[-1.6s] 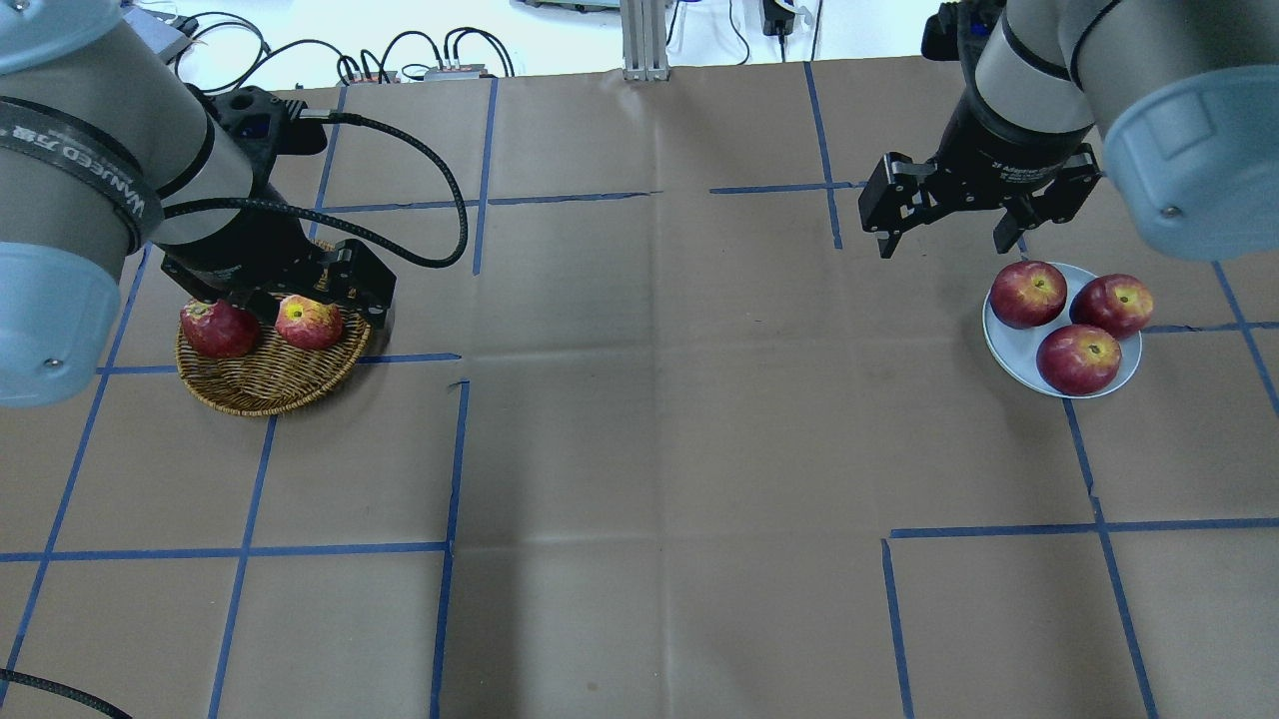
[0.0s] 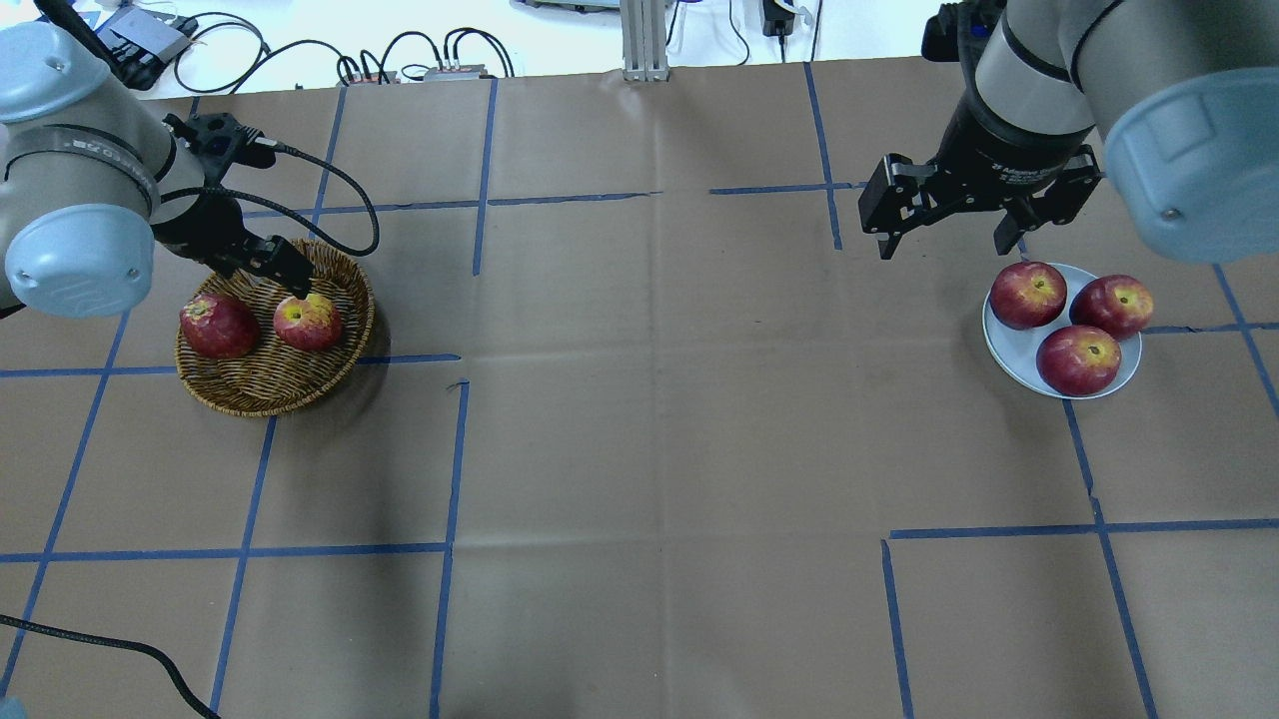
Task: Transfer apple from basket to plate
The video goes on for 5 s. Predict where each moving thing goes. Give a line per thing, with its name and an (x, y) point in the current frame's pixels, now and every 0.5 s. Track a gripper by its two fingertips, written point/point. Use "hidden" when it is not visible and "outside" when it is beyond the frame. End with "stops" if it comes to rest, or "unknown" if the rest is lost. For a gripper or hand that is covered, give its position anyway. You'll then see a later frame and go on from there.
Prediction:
red-yellow apple: (308, 320) (308, 320) (308, 320) (308, 320) (314, 309) (363, 286) (525, 301) (629, 322) (656, 332) stops
robot's left gripper: (235, 271)/(305, 289) (254, 288)/(316, 304) (267, 303)/(328, 317) (281, 321)/(339, 332) (293, 323)/(332, 329) (343, 289)/(385, 291) (511, 313)/(556, 311) (607, 331)/(651, 329) (633, 343)/(675, 342) (630, 345)/(682, 344) (607, 308)/(680, 306)

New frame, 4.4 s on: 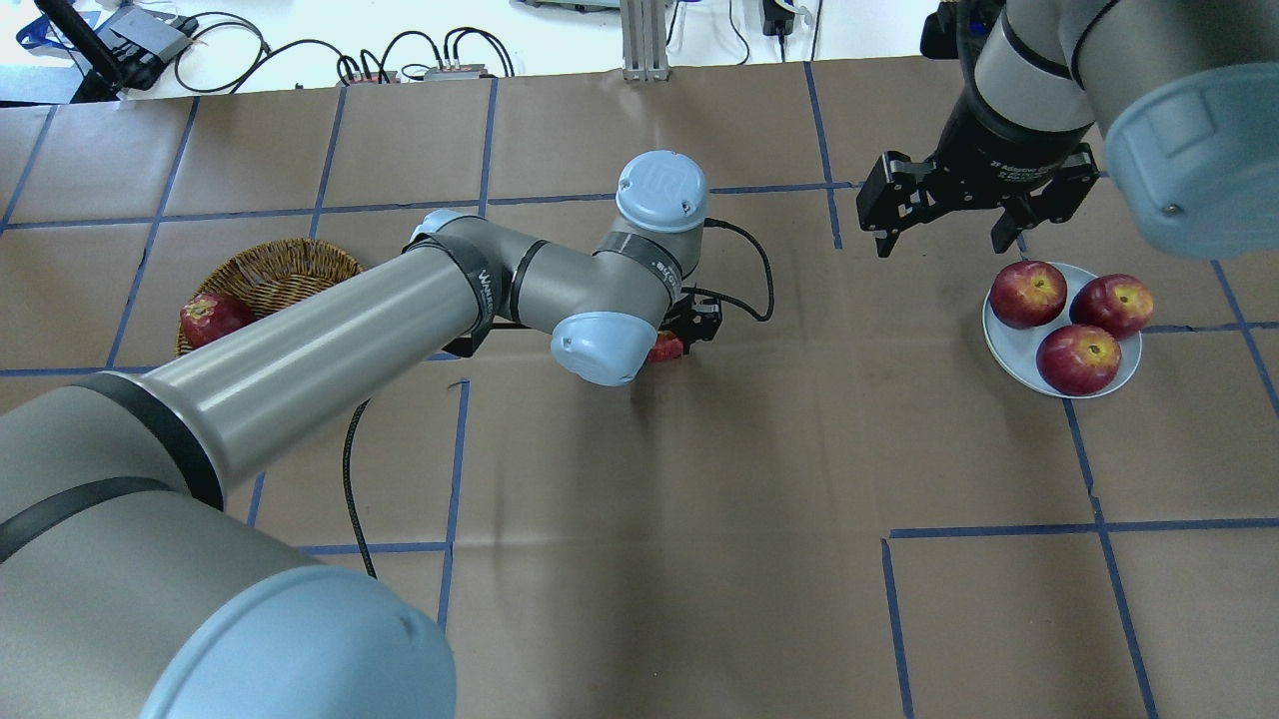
red-yellow apple: (658, 332) (656, 330) (655, 330) (655, 330) (655, 330) (655, 330) (655, 330) (655, 330) (681, 312) (753, 261) (840, 215)
robot's left gripper: (632, 346)/(680, 345) (617, 321)/(689, 318) (510, 261)/(596, 261) (356, 249)/(456, 250) (287, 253)/(394, 256) (283, 260)/(389, 262) stops
robot's right gripper: (886, 246)/(992, 243) (890, 239)/(998, 235) (882, 233)/(987, 232) (814, 208)/(914, 210) (675, 215)/(761, 217) (618, 268)/(694, 268) (627, 309)/(698, 308) (630, 329)/(697, 328) (636, 326)/(686, 325) (650, 280)/(699, 280) (805, 213)/(859, 209)

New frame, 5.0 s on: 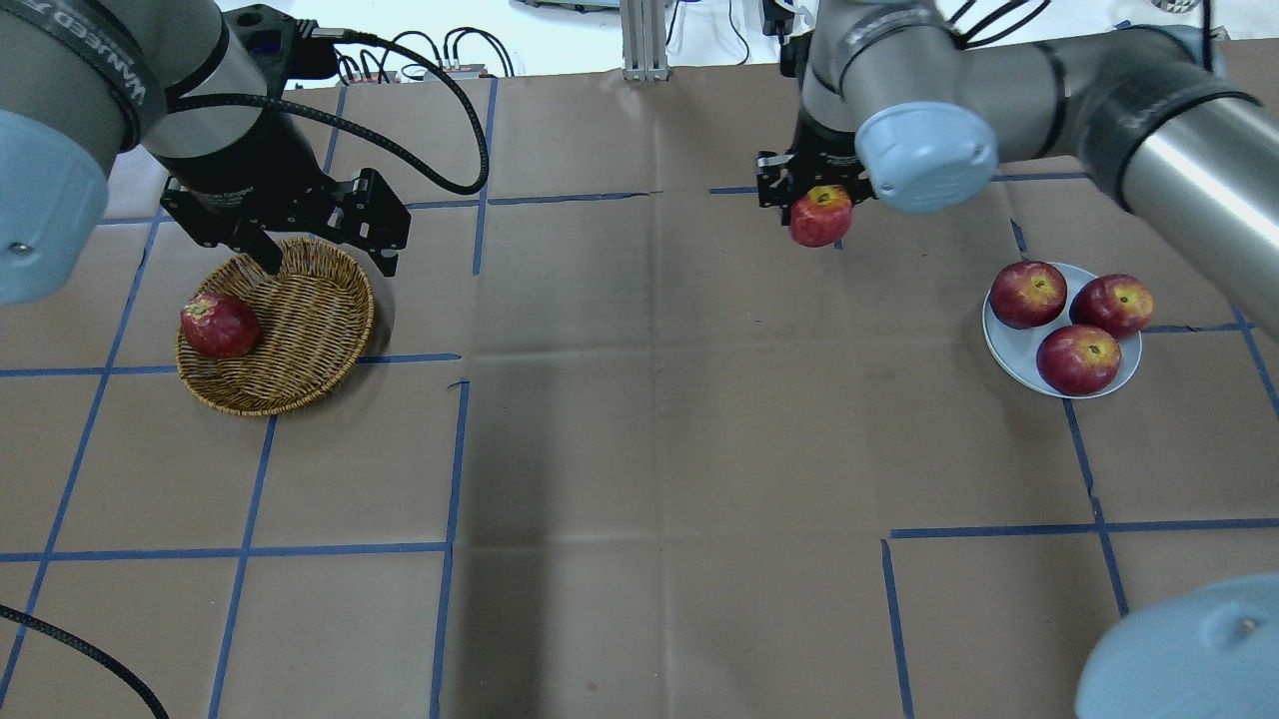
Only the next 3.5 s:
red-yellow apple: (819, 216) (1050, 205) (1113, 259) (1115, 286) (1105, 300) stops
robot's right gripper: (786, 217)/(840, 214) (1015, 202)/(1068, 192) (1086, 270)/(1134, 259) (1074, 296)/(1122, 285) (1069, 298)/(1123, 285) (1068, 282)/(1139, 264) (1043, 207)/(1118, 181) (962, 195)/(1054, 176)

